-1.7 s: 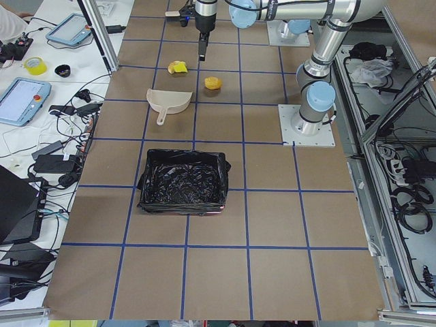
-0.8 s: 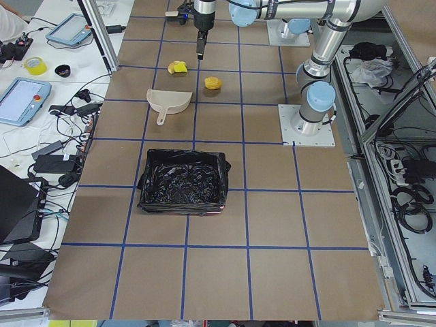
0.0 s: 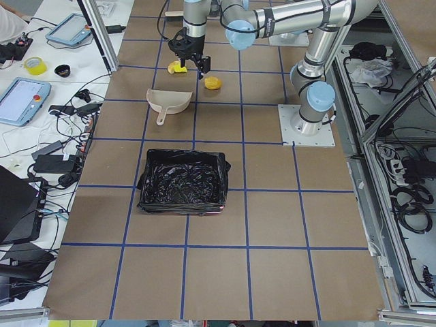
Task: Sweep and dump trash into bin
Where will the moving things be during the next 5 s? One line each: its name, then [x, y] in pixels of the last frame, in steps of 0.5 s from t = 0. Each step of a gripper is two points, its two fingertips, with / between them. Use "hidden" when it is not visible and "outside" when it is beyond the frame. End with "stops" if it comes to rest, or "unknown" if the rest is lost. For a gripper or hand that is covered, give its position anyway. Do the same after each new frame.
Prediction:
beige dustpan: [168, 104] [168, 104] [168, 104] [168, 104] [168, 104] [168, 104] [166, 102] [163, 99] [165, 95] [166, 91] [166, 90]
beige hand brush with black bristles: [184, 14] [184, 14] [184, 14] [184, 14] [183, 14] [182, 13] [182, 18] [183, 25] [185, 40] [187, 54] hidden
robot's left gripper: [200, 79]/[183, 68] [200, 88]/[181, 83] [189, 97]/[169, 94] [176, 103]/[157, 100] [171, 113]/[152, 111] [170, 119]/[152, 117] [168, 119]/[156, 118] [162, 115]/[156, 114] [159, 107]/[152, 105] [164, 106]/[158, 106] [165, 107]/[158, 107]
robot's right gripper: outside [195, 2]/outside [193, 6]/outside [201, 15]/[199, 6] [202, 15]/[200, 8] [200, 12]/[199, 9] [198, 10]/[198, 8] [200, 29]/[201, 26] [203, 43]/[205, 40] [202, 58]/[204, 55] [201, 71]/[202, 68]

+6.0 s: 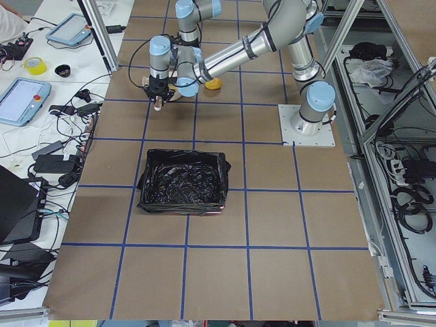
beige dustpan: [164, 89] [165, 89] [174, 96] [185, 103] [200, 102] [203, 102] [203, 101] [202, 100] [199, 92] [194, 83] [190, 73]
beige hand brush with black bristles: hidden [178, 45] [196, 47] [213, 50] hidden hidden hidden [199, 64] [195, 54] [189, 40] [183, 27]
yellow and green sponge: [173, 87] [174, 88] [180, 96] [189, 103] [204, 102] [208, 102] [207, 102] [207, 101] [204, 94] [200, 84] [197, 74]
pale yellow crescent-shaped food piece: hidden hidden hidden [189, 100] [203, 100] [208, 100] [208, 100] [207, 99] [204, 91] [200, 81] [196, 71]
orange-yellow oval bread roll: [213, 83] [213, 83] hidden hidden [213, 83] hidden hidden hidden hidden hidden [193, 55]
robot's left gripper: [162, 106]/[156, 105] [162, 105]/[156, 104] [165, 113]/[159, 112] [180, 119]/[174, 117] [197, 118]/[190, 117] [200, 120]/[194, 118] [200, 120]/[193, 118] [198, 118]/[192, 116] [197, 111]/[191, 110] [196, 107]/[190, 105] [190, 96]/[183, 95]
robot's right gripper: [196, 74]/[195, 71] [193, 53]/[192, 50] [206, 40]/[207, 37] [234, 60]/[236, 57] [250, 75]/[253, 72] [242, 86]/[244, 83] [235, 87]/[235, 84] [227, 75]/[227, 72] [212, 48]/[213, 44] [206, 35]/[206, 31] [202, 27]/[202, 24]

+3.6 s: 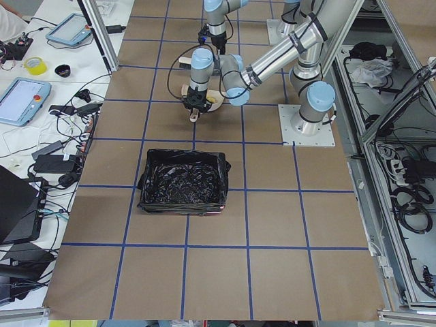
beige dustpan: [202, 99] [197, 90] [193, 80] [189, 70] [183, 57] [176, 44] [170, 42] [164, 45] [159, 59] [154, 74] [155, 94]
beige hand brush with black bristles: [199, 64] [193, 50] [187, 37] [182, 23] [180, 16] [178, 11] [180, 10] [183, 12] [185, 13] [186, 14] [188, 14]
yellow and green sponge: [206, 101] [203, 91] [199, 81] [196, 72] hidden hidden hidden hidden hidden [163, 76] [166, 98]
pale yellow crescent-shaped food piece: [207, 99] [203, 88] [199, 78] [194, 68] [187, 57] [180, 46] [174, 44] [170, 46] [164, 59] [158, 72] [161, 92]
orange-yellow oval bread roll: hidden hidden hidden [193, 55] [186, 40] [178, 24] [171, 21] [166, 23] [160, 37] [155, 51] [158, 71]
robot's left gripper: [198, 117]/[192, 115] [197, 110]/[191, 109] [195, 105]/[188, 103] [188, 93]/[182, 92] [183, 84]/[176, 82] [180, 76]/[173, 74] [177, 69]/[170, 68] [175, 75]/[167, 74] [171, 91]/[163, 91] [168, 105]/[160, 106] [173, 127]/[164, 128]
robot's right gripper: [222, 67]/[223, 64] [210, 44]/[210, 41] [204, 32]/[205, 29] [200, 25]/[200, 22] [198, 17]/[198, 14] [194, 9]/[194, 6] [197, 9]/[197, 6] [200, 10]/[200, 8] stops

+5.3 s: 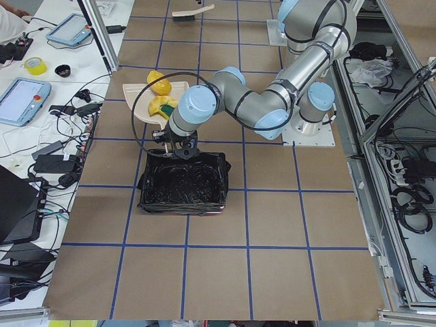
beige dustpan: [156, 106] [160, 130] [164, 154] [168, 177] [169, 179] [170, 178] [170, 177] [159, 169] [150, 162] [146, 159] [148, 158]
yellow and green sponge: [168, 111] [171, 135] [175, 159] [178, 183] [178, 183] [178, 180] [178, 178] [169, 173] [162, 174] [159, 181] hidden
pale yellow crescent-shaped food piece: [162, 105] [165, 128] [168, 151] [171, 174] [176, 175] [180, 174] [184, 173] [197, 180] [206, 185] stops
orange-yellow oval bread roll: [159, 83] [170, 109] [180, 134] [191, 160] [196, 164] [201, 166] [206, 169] stops
robot's left gripper: [172, 141]/[163, 142] [173, 168]/[164, 169] [179, 195]/[170, 197] [180, 217]/[170, 218] [163, 230]/[154, 228] [144, 200]/[135, 194] [140, 187]/[134, 179] [128, 167]/[124, 157] [123, 146]/[123, 136] [131, 134]/[132, 126] [133, 133]/[134, 124]
robot's right gripper: [199, 6]/outside outside outside outside outside stops

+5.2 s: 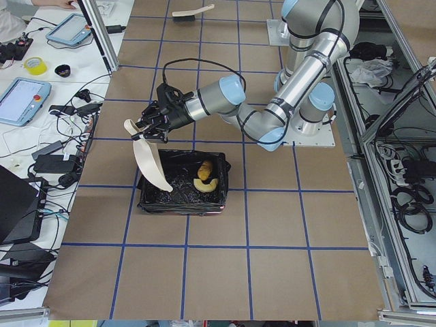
beige dustpan: [149, 158] [153, 139] [159, 124] [166, 108] [169, 100] stops
robot's left gripper: [132, 138]/[131, 129] [129, 129]/[124, 121] [144, 115]/[136, 110] [159, 112]/[151, 109] [164, 115]/[157, 114] [164, 119]/[157, 118] [164, 118]/[158, 118] [166, 117]/[159, 116] [164, 117]/[158, 116] [165, 119]/[156, 117] [162, 105]/[148, 98]

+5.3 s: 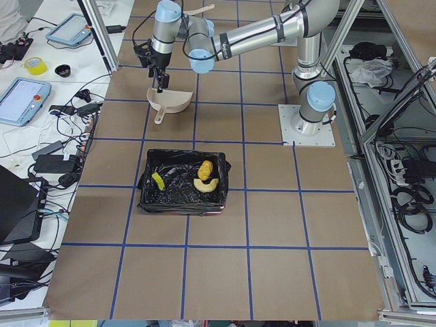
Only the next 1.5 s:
robot's left gripper: [159, 93]/[151, 78] [175, 77]/[174, 63] [186, 65]/[187, 52] [196, 56]/[197, 42]

